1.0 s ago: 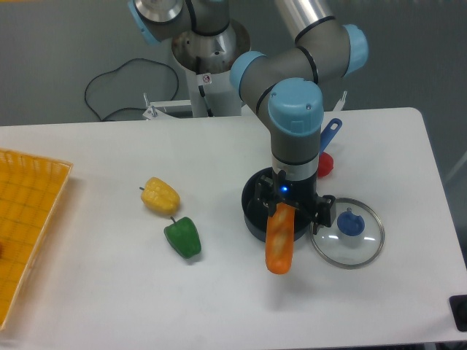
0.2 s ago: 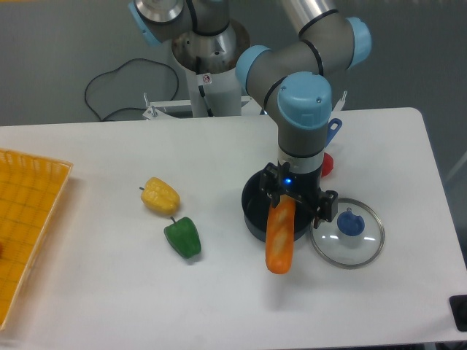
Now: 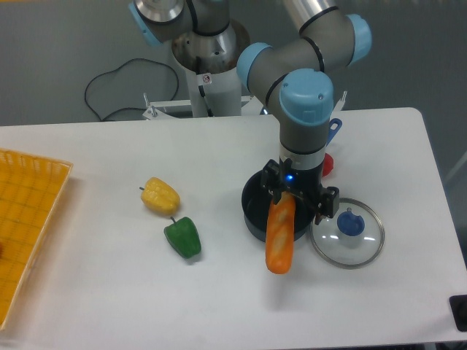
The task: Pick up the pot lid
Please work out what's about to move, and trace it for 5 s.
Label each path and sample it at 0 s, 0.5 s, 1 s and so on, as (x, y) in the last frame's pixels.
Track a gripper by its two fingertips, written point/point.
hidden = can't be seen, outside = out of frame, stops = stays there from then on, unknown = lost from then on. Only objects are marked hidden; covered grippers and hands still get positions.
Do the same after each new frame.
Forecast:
gripper: (317, 222)/(279, 204) (320, 212)/(284, 191) (322, 201)/(286, 182) (321, 199)/(282, 184) (321, 195)/(283, 182) (351, 198)/(313, 182) (362, 209)/(323, 195) (374, 219)/(335, 206) (374, 229)/(336, 216) (373, 232)/(335, 219) (371, 232)/(333, 219)

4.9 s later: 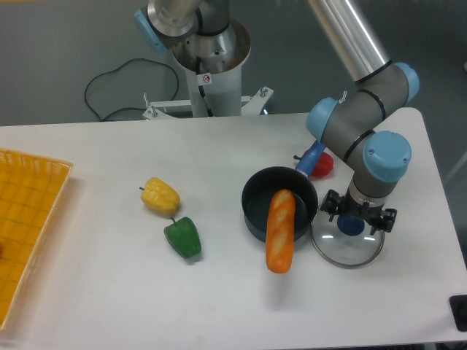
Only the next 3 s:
glass pot lid with blue knob: (347, 233) (347, 233) (349, 233) (351, 229) (350, 220) (345, 213) (344, 214)
orange baguette: (280, 232) (280, 232) (280, 232) (280, 232) (274, 228) (265, 222) (263, 220)
gripper: (371, 232)/(333, 219) (368, 232)/(334, 221) (363, 232)/(339, 224) (365, 230)/(342, 222) (366, 220)/(343, 211) (359, 210)/(335, 200) (362, 213)/(339, 203)

